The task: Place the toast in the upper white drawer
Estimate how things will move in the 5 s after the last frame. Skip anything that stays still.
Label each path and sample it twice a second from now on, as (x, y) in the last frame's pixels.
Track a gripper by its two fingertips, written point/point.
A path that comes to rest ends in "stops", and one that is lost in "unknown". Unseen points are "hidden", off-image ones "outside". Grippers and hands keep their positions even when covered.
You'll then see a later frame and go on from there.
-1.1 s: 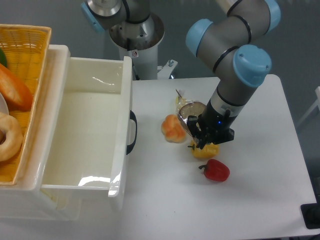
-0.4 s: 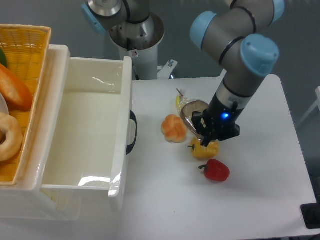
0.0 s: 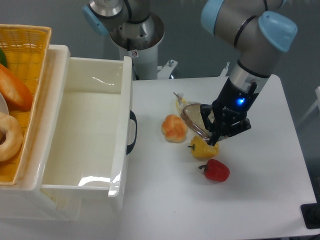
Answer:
bagged toast slice: (202, 122) (198, 129) (175, 134) (156, 128) (142, 120) (117, 118) (96, 116) (87, 117) (85, 121) (84, 134) (84, 148)
gripper: (209, 143)/(209, 143) (204, 148)/(204, 148) (174, 153)/(174, 153) (160, 145)/(160, 145) (141, 132)/(141, 132) (110, 132)/(110, 132) (89, 132)/(89, 132) (81, 133)/(81, 133) (81, 134)/(79, 132) (85, 138)/(74, 128) (88, 140)/(74, 126)

